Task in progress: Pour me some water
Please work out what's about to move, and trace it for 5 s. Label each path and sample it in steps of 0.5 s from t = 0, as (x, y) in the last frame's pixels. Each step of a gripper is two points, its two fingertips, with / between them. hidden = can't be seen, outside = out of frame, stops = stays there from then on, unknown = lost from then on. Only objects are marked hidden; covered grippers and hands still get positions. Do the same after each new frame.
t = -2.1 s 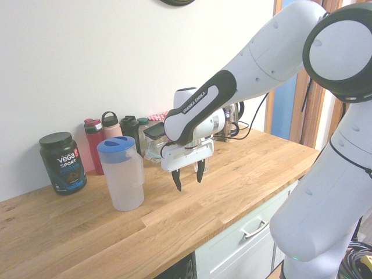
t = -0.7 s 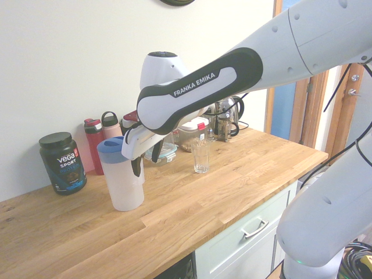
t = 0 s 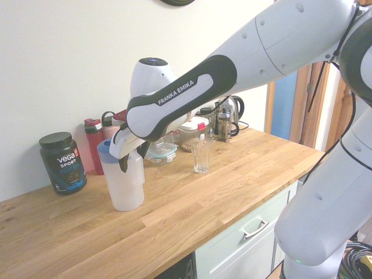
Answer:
translucent pitcher with blue lid: (123, 173) (123, 173) (122, 174) (123, 174) (143, 162) (190, 152) (218, 146) (229, 146) (247, 141) (254, 136) (244, 138)
robot gripper: (125, 173)/(141, 159) (130, 170)/(141, 160) (133, 169)/(140, 162) (136, 168)/(141, 163) (157, 152)/(162, 147) (205, 139)/(209, 136) (232, 133)/(236, 129) (244, 132)/(248, 129) (261, 128)/(264, 124) (266, 120)/(268, 117) (253, 122)/(255, 119)

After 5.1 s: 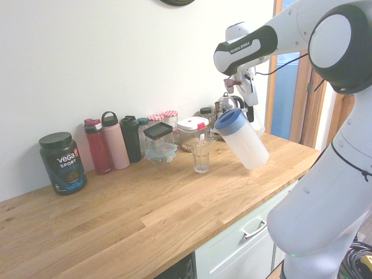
translucent pitcher with blue lid: (242, 138) (237, 137) (238, 133) (235, 133) (233, 132) (228, 126) (239, 115) (245, 107) (227, 112) (197, 122) (158, 148)
robot gripper: (252, 123)/(253, 119) (243, 123)/(245, 120) (241, 119)/(242, 116) (238, 119)/(239, 117) (236, 118)/(238, 115) (236, 111)/(238, 109) (253, 101)/(255, 98) (260, 98)/(264, 95) (242, 104)/(247, 101) (214, 116)/(219, 113) (175, 143)/(180, 139)

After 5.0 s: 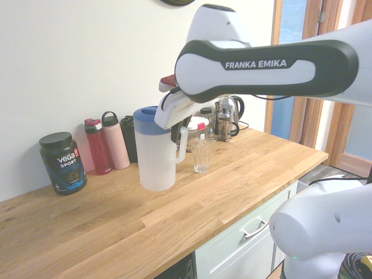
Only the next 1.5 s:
translucent pitcher with blue lid: (158, 148) (145, 158) (133, 168) (123, 176)
robot gripper: (175, 143)/(180, 139) (161, 153)/(166, 149) (148, 164)/(153, 159) (137, 172)/(142, 167)

